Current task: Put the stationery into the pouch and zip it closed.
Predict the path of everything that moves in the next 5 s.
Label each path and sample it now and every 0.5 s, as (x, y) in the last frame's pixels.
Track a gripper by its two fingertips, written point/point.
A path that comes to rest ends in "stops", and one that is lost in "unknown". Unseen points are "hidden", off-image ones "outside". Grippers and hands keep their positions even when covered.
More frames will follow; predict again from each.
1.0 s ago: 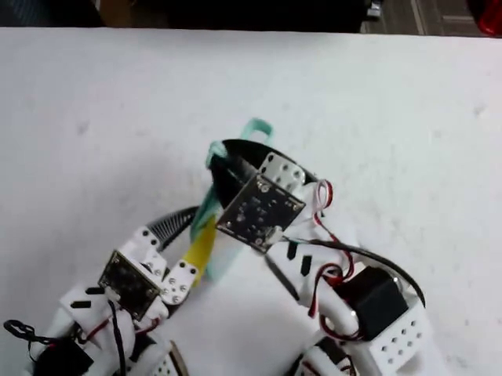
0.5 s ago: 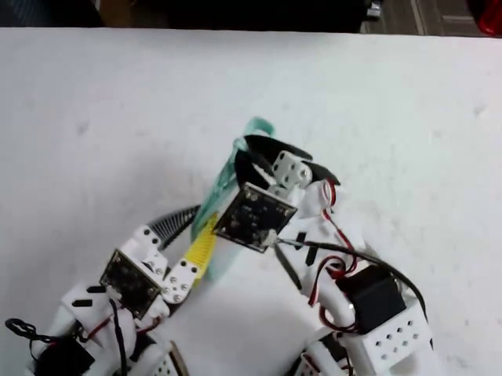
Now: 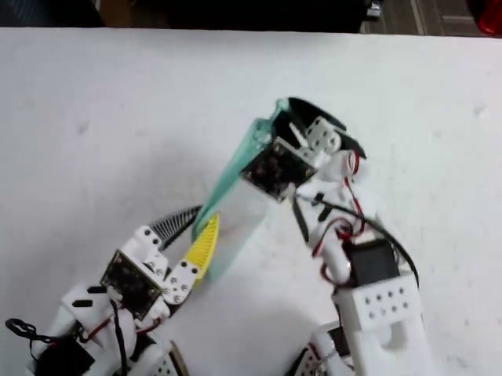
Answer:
clear pouch with teal trim: (236, 198) (237, 197) (237, 198) (237, 198) (235, 198) (232, 198) (225, 196) (218, 180) (247, 171) (262, 178) (253, 189)
left gripper: (202, 205)/(218, 213) (202, 205)/(219, 214) (203, 208)/(219, 215) (203, 208)/(219, 215) (204, 208)/(218, 215) (205, 209)/(220, 218) (209, 212)/(229, 227) (173, 204)/(211, 221) (117, 180)/(164, 182) (104, 168)/(150, 161) (107, 168)/(154, 160)
right gripper: (288, 98)/(281, 110) (292, 88)/(286, 103) (343, 87)/(279, 122) (323, 131)/(275, 156) (290, 143)/(250, 159) (258, 152)/(229, 161) (235, 152)/(218, 157) (217, 135)/(206, 139) (283, 119)/(272, 122) (329, 143)/(318, 143) (329, 164)/(318, 165)

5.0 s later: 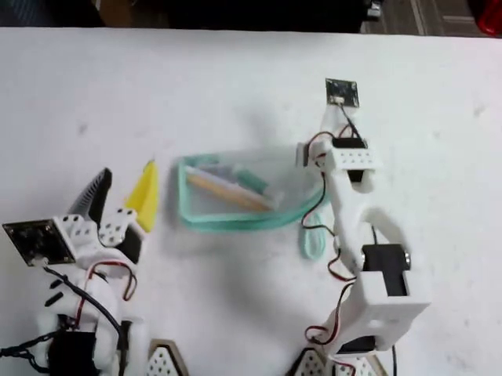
left gripper: (107, 168)/(154, 160) (107, 167)/(155, 161) (100, 193)/(144, 189) (94, 219)/(134, 217) (87, 244)/(123, 245) (110, 248)/(138, 248) (133, 251)/(153, 251) (145, 253)/(160, 254) (144, 253)/(157, 255) stops
right gripper: (329, 164)/(318, 165) (344, 158)/(318, 160) (353, 188)/(333, 190) (362, 218)/(348, 219) (371, 248)/(362, 249) (353, 247)/(343, 248) (334, 245)/(324, 247) (324, 250)/(313, 253) (321, 254)/(310, 257) stops

